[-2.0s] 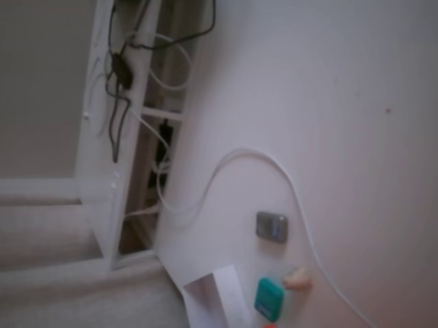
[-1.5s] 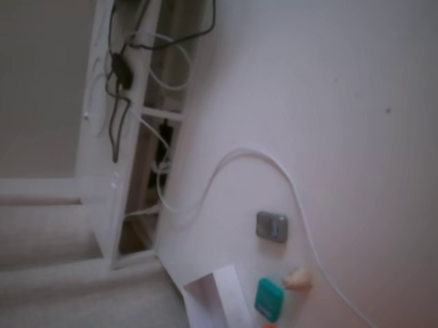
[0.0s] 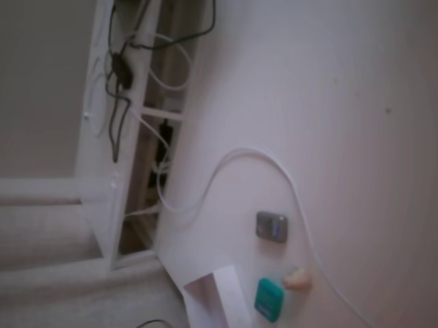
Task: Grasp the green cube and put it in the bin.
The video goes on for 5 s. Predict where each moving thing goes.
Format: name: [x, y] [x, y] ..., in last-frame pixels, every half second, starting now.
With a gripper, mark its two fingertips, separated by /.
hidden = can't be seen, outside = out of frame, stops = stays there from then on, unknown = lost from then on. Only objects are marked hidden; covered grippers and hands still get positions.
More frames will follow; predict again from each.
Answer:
teal-green plastic box: [269, 299] [269, 299] [269, 299] [269, 299] [271, 301] [273, 303] [274, 303] [241, 295] [181, 321] [195, 327] [219, 327]
orange robot gripper: outside [271, 320]/[231, 312] [286, 305]/[246, 298] [294, 299]/[255, 292] [295, 300]/[265, 294] [290, 299]/[274, 296] [289, 297]/[276, 296] [254, 288]/[243, 289] outside [216, 320]/[206, 321] [222, 318]/[214, 321]

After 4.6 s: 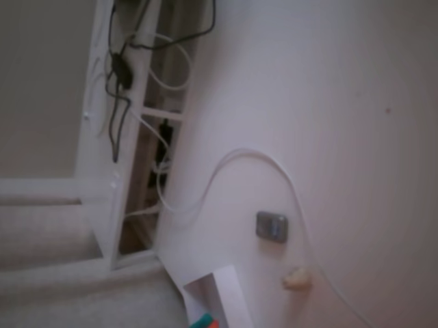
teal-green plastic box: [202, 327] [224, 327] stops
orange robot gripper: [216, 320]/[206, 321] [223, 318]/[216, 320] [197, 312]/[176, 323] [170, 305]/[136, 326] [256, 317]/[220, 325] [276, 310]/[257, 311] [278, 310]/[273, 311] stops

